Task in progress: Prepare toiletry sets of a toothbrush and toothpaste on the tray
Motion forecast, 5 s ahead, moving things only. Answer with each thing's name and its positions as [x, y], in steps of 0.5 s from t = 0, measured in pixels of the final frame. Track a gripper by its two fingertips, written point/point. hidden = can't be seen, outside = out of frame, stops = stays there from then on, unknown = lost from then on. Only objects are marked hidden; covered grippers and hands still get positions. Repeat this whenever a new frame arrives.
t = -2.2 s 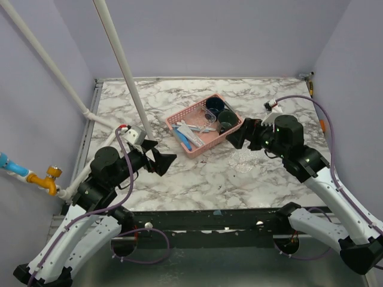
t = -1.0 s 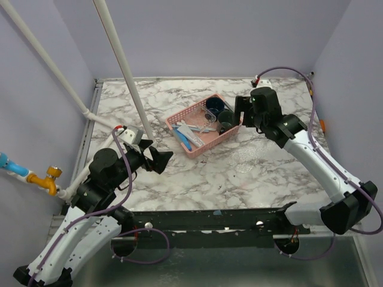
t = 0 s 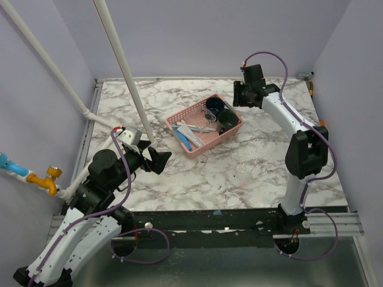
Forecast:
dark blue mug: [215, 108] [215, 108] [215, 108] [215, 108] [216, 108] [220, 110] [224, 111] stops
blue toothpaste tube: [183, 138] [183, 138] [183, 138] [183, 138] [181, 136] [179, 131] [180, 127] stops
white toothpaste tube: [191, 135] [191, 135] [191, 135] [191, 135] [189, 134] [188, 129] [188, 126] stops
robot's right gripper: [233, 104]/[241, 104] [227, 106]/[233, 106] [227, 109]/[233, 109] [228, 109]/[232, 109] [229, 109]/[231, 109] [234, 117]/[236, 117] [237, 117]/[238, 117] [237, 115]/[243, 116] [250, 114]/[259, 116] [260, 122]/[268, 124] [260, 117]/[270, 120]

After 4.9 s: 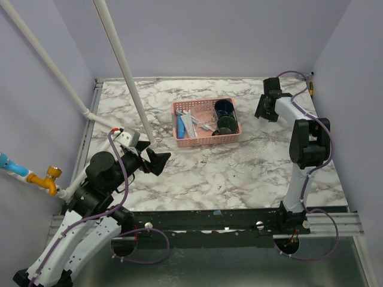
clear textured oval tray: [253, 147] [253, 147] [252, 150] [247, 157] [240, 164] [232, 171] [223, 177] [219, 180] [216, 183] stops
robot's right gripper: [259, 118]/[269, 121] [261, 120]/[270, 123] [261, 126]/[270, 129] [260, 135]/[269, 138] [258, 144]/[268, 148] [250, 152]/[260, 157] [241, 158]/[251, 163] [238, 167]/[248, 173] [243, 166]/[254, 171] [235, 130]/[247, 134] [224, 116]/[234, 117]

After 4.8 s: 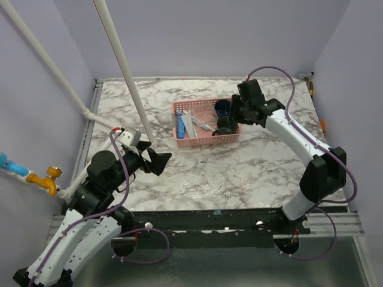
dark green mug: [226, 126] [226, 126] [226, 126] [226, 126] [226, 125] [223, 123] [215, 140] [203, 161] [195, 175] [194, 178] [192, 181]
robot's left gripper: [153, 143]/[172, 153] [153, 143]/[172, 153] [152, 144]/[171, 153] [151, 144]/[170, 153] [151, 144]/[170, 154] [151, 144]/[170, 154] [152, 143]/[170, 152] [144, 142]/[165, 148] [137, 142]/[158, 146] [123, 143]/[146, 142] [121, 143]/[144, 142]
robot's right gripper: [229, 119]/[239, 121] [217, 118]/[226, 119] [213, 126]/[220, 126] [217, 127]/[217, 127] [218, 123]/[218, 123] [214, 118]/[214, 118] [207, 135]/[207, 135] [195, 164]/[195, 164] [186, 176]/[186, 176] [184, 180]/[184, 180] [183, 180]/[183, 180]

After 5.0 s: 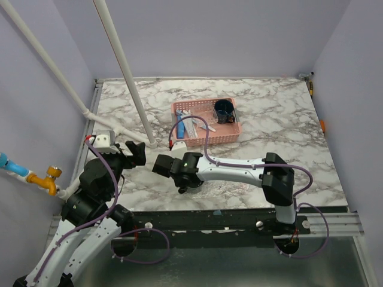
robot's left gripper: [121, 143]/[144, 142] [120, 144]/[143, 142] [120, 144]/[143, 142] [120, 144]/[143, 142] [120, 144]/[143, 142] [127, 143]/[150, 143] [132, 141]/[154, 143] stops
robot's right gripper: [183, 180]/[183, 180] [181, 180]/[181, 180] [179, 183]/[180, 182] [176, 182]/[183, 180] [180, 167]/[190, 165] [207, 131]/[215, 131] [218, 103]/[225, 104] [215, 98]/[221, 99] [216, 104]/[221, 105] [215, 104]/[220, 106] [215, 104]/[215, 104]

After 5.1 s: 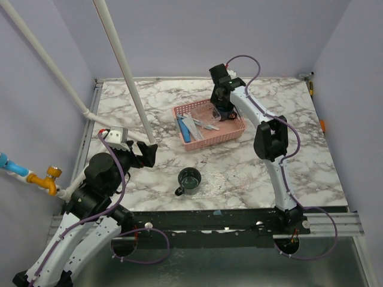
dark blue mug: [224, 109] [223, 108] [226, 97] [236, 104] [242, 127] [240, 148] [239, 169] [239, 180] stops
robot's right gripper: [215, 104]/[215, 104] [216, 102]/[216, 102] [220, 88]/[220, 88] [231, 94]/[231, 94] [237, 121]/[237, 121] [237, 150]/[237, 150] [233, 166]/[233, 166] [232, 172]/[232, 172] stops

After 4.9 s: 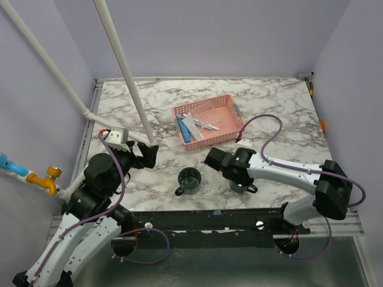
robot's right gripper: [232, 173]/[233, 173] [228, 166]/[232, 167] [224, 145]/[230, 146] [214, 116]/[223, 115] [208, 110]/[217, 107] [205, 113]/[212, 111] [204, 117]/[211, 115] [204, 117]/[210, 115] [205, 118]/[209, 116] [207, 118]/[207, 118] [211, 113]/[211, 113]

